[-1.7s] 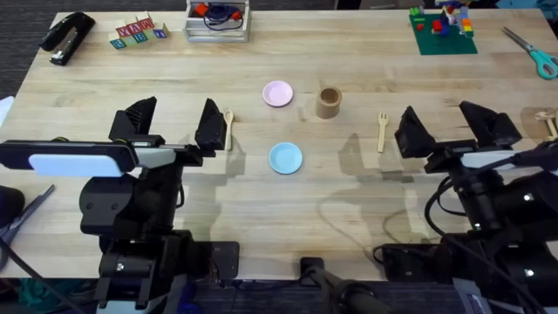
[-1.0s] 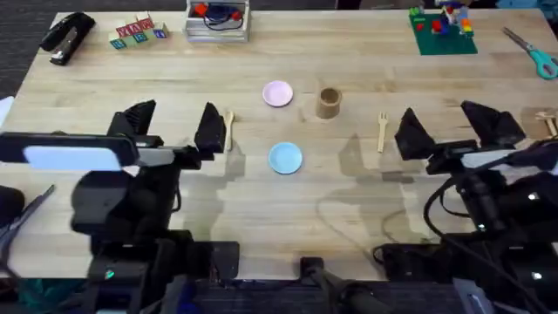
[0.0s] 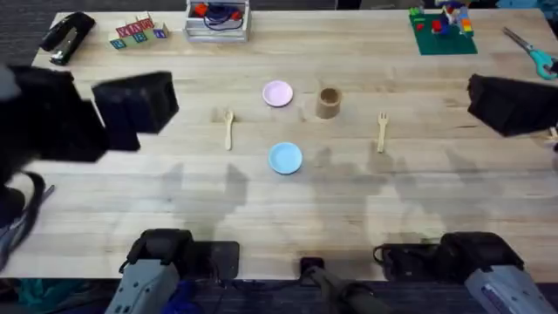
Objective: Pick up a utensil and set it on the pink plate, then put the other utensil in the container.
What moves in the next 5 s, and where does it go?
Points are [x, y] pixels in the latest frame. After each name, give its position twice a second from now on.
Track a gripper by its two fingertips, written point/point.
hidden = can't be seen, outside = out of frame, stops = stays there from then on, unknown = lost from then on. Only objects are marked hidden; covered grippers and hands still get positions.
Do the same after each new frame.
wooden spoon: [228, 130] [228, 130] [228, 130] [228, 130] [228, 130] [228, 130] [228, 130] [228, 130] [229, 129] [227, 121] [224, 108]
robot's left gripper: [70, 73]/[153, 76] [86, 74]/[162, 77] [106, 92]/[174, 95] [127, 101]/[188, 101] [159, 116]/[208, 115] [194, 110]/[236, 112] [207, 122]/[245, 122] [211, 124]/[247, 123] [216, 124]/[240, 123] [229, 124]/[230, 124] [225, 118]/[225, 118]
robot's right gripper: [479, 75]/[554, 63] [463, 67]/[529, 58] [464, 56]/[530, 46] stops

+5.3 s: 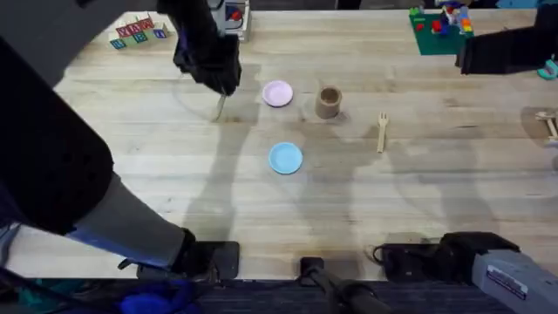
wooden spoon: [222, 99] [252, 81] [258, 71] [265, 79] [271, 86] [276, 89] [280, 91] stops
robot's left gripper: [225, 90]/[225, 90] [255, 70]/[255, 70] [262, 59]/[262, 59] [271, 76]/[271, 76] [277, 82]/[277, 82] [284, 85]/[284, 85] [284, 84]/[284, 84] [281, 84]/[287, 85] [277, 83]/[290, 85] [270, 62]/[303, 68] [261, 65]/[299, 73]

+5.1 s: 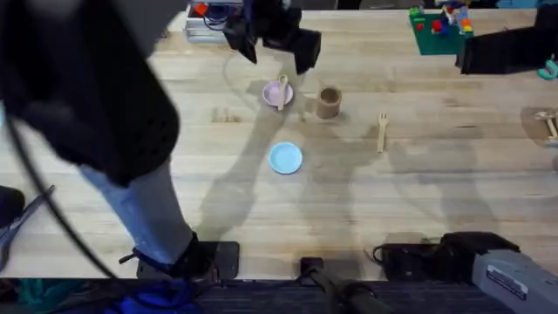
robot's left gripper: [258, 60]/[298, 68] [238, 46]/[286, 57] [207, 79]/[260, 94] [195, 77]/[252, 94] [210, 89]/[258, 117] [225, 118]/[266, 156] [238, 110]/[274, 156] [243, 105]/[279, 153] stops
robot's right gripper: [464, 55]/[530, 46] [464, 56]/[531, 46] [464, 55]/[530, 46] [464, 56]/[530, 46] [464, 55]/[530, 46] [462, 62]/[528, 53] [450, 83]/[509, 89] [427, 93]/[479, 108] [401, 96]/[448, 109] [391, 114]/[434, 130] [384, 110]/[423, 127]

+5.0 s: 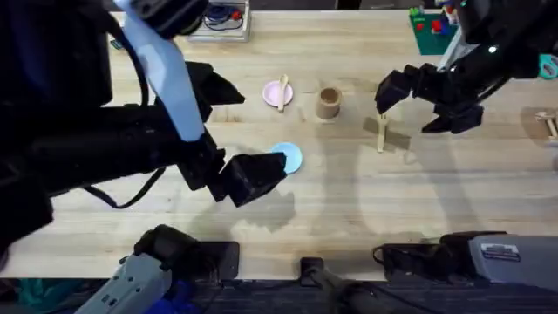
wooden fork: [382, 132] [382, 132] [382, 132] [382, 132] [382, 132] [382, 132] [381, 130] [388, 119] [399, 66] [388, 29] [359, 13]
robot's right gripper: [384, 110]/[423, 127] [367, 125]/[406, 136] [364, 120]/[401, 129] [364, 121]/[401, 130] [363, 121]/[400, 131] [374, 125]/[389, 129] [381, 127]/[381, 127] [387, 116]/[387, 116] [397, 60]/[397, 60] [387, 12]/[387, 12] outside

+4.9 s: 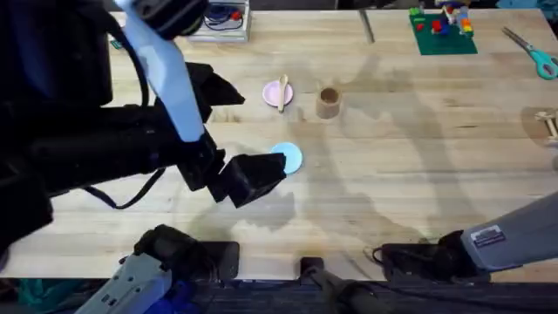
wooden fork: [364, 16] [340, 3] [336, 1] [325, 22] [323, 40] [324, 57] [325, 71] [326, 79] [325, 84] [325, 88] [323, 90]
robot's right gripper: outside outside outside [321, 7]/[321, 7] [322, 33]/[322, 33] [319, 56]/[319, 56] [325, 66]/[325, 66] [326, 77]/[326, 76] [325, 82]/[325, 82] [324, 87]/[325, 80] [324, 90]/[325, 77]

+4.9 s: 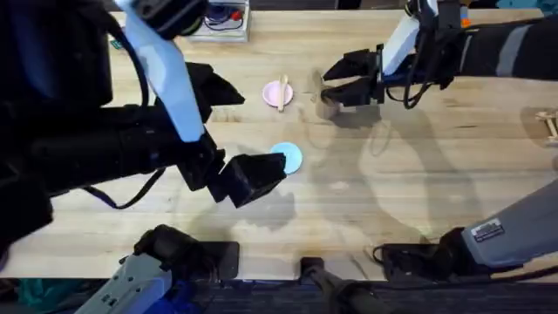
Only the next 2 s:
robot's right gripper: [324, 89]/[325, 78] [325, 86]/[330, 57] [342, 78]/[358, 40] [370, 112]/[395, 72] [395, 135]/[430, 104]

